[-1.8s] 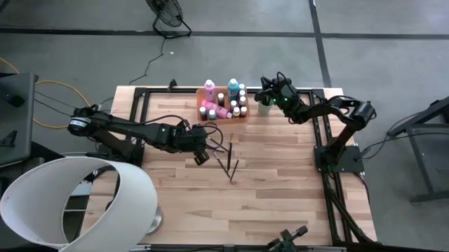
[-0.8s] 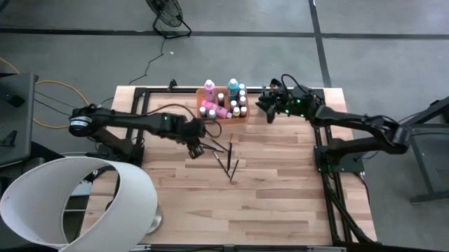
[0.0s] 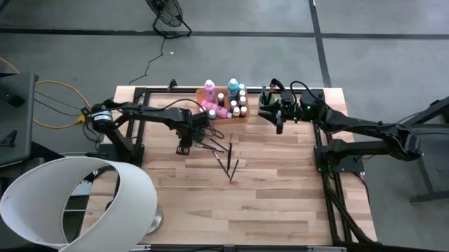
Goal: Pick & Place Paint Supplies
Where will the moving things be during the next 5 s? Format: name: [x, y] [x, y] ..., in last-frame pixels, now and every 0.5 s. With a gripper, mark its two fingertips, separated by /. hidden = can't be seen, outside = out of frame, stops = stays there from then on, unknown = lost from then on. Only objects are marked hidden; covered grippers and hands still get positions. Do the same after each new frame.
robot's right gripper: [258, 113]/[259, 108] [258, 116]/[259, 111] [258, 115]/[259, 111] [258, 116]/[259, 111] [258, 116]/[259, 111] [258, 116]/[259, 111] [258, 116]/[259, 111] [258, 117]/[260, 112] [258, 119]/[260, 114] [259, 119]/[260, 115] [257, 126]/[257, 121]

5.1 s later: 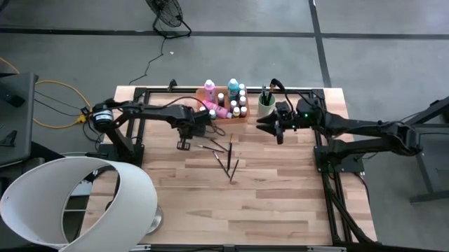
dark-handled paintbrush: [204, 137] [217, 139] [233, 138] [240, 139] [242, 141] [242, 141] [250, 125] [257, 109] [265, 92] stops
robot's left gripper: [189, 136]/[189, 136] [200, 129]/[200, 129] [225, 126]/[225, 126] [233, 126]/[233, 126] [236, 127]/[236, 127] [235, 126]/[235, 126] [236, 126]/[235, 127] [221, 117]/[220, 122] [214, 124]/[215, 129] stops
robot's right gripper: [256, 126]/[257, 122] [255, 131]/[255, 128] [248, 144]/[248, 142] [243, 140]/[243, 137] [235, 140]/[235, 136] [235, 135]/[235, 134] [235, 136]/[235, 136] [240, 116]/[240, 115] [261, 85]/[262, 85] stops

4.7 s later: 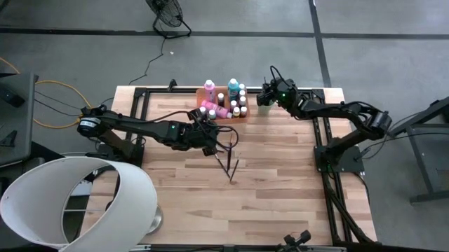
black paintbrush with silver ferrule: [210, 148] [210, 148] [210, 148] [210, 148] [210, 148] [210, 148] [210, 148] [211, 146] [214, 141] [220, 142] [223, 150]
robot's left gripper: [213, 123]/[215, 129] [209, 123]/[212, 129] [201, 128]/[202, 133] [200, 131]/[199, 136] [196, 140]/[195, 145] [196, 143]/[195, 147] [196, 145]/[196, 147] [192, 145]/[192, 145] [199, 138]/[199, 138] [203, 141]/[203, 141] [201, 154]/[201, 154]
robot's right gripper: [263, 85]/[264, 84] [262, 87]/[265, 85] [262, 95]/[268, 92] [267, 94]/[272, 90] [267, 95]/[272, 91] [267, 95]/[272, 91] [267, 95]/[272, 91] [262, 102]/[266, 98] [253, 125]/[255, 119] [248, 139]/[250, 131] [233, 152]/[235, 144]

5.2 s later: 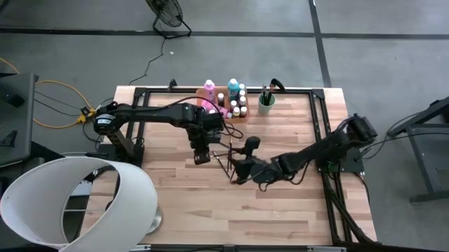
black paintbrush with silver ferrule: [225, 155] [227, 158] [228, 160] [231, 152] [243, 135] [261, 115] [268, 92] [266, 88] stops
robot's left gripper: [205, 158]/[205, 158] [211, 163]/[211, 163] [212, 163]/[212, 163] [214, 158]/[214, 159] [213, 143]/[214, 144] [218, 142]/[219, 143] [221, 140]/[221, 141] [223, 137]/[223, 138] stops
robot's right gripper: [228, 156]/[230, 148] [222, 160]/[224, 152] [222, 159]/[222, 156] [223, 157]/[223, 157] [240, 133]/[240, 132] [263, 109]/[263, 109] [265, 86]/[265, 86] [262, 81]/[263, 81] stops

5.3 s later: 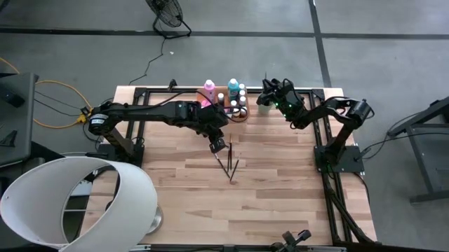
black paintbrush with silver ferrule: [266, 87] hidden [267, 97] stops
robot's left gripper: [222, 135]/[223, 136] [222, 135]/[223, 136] [215, 138]/[215, 139] [208, 136]/[208, 140] [207, 135]/[205, 140] [203, 130]/[201, 135] [203, 130]/[201, 135] [201, 132]/[200, 136] [199, 134]/[199, 134] [198, 133]/[198, 133] [194, 137]/[194, 137]
robot's right gripper: [263, 81]/[264, 80] [263, 80]/[264, 79] [259, 89]/[260, 88] [263, 107]/[264, 106] [262, 113]/[262, 112] stops

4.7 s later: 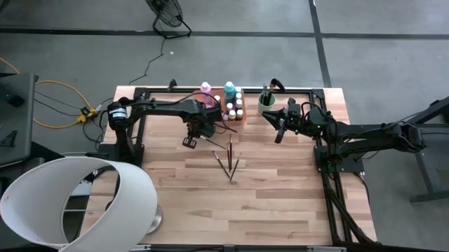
thin black paintbrush: [213, 142] [222, 137] [231, 132] [247, 130] [260, 134] [261, 135] [261, 136] [260, 135] [258, 128] [266, 101] [270, 92]
robot's left gripper: [197, 135]/[197, 135] [196, 136]/[196, 136] [213, 116]/[213, 116] [235, 110]/[235, 110] [250, 112]/[250, 112] [251, 114]/[251, 114] [252, 114]/[252, 114] [252, 115]/[252, 115] [252, 110]/[250, 112] [236, 116]/[236, 120] [233, 125]/[234, 130]
robot's right gripper: [262, 114]/[262, 113] [261, 116]/[261, 115] [260, 121]/[260, 121] [260, 126]/[260, 126] [266, 126]/[264, 125] [257, 125]/[255, 124] [256, 127]/[253, 126] [255, 128]/[253, 128] [253, 122]/[253, 122] [262, 94]/[262, 94] [268, 85]/[268, 84]

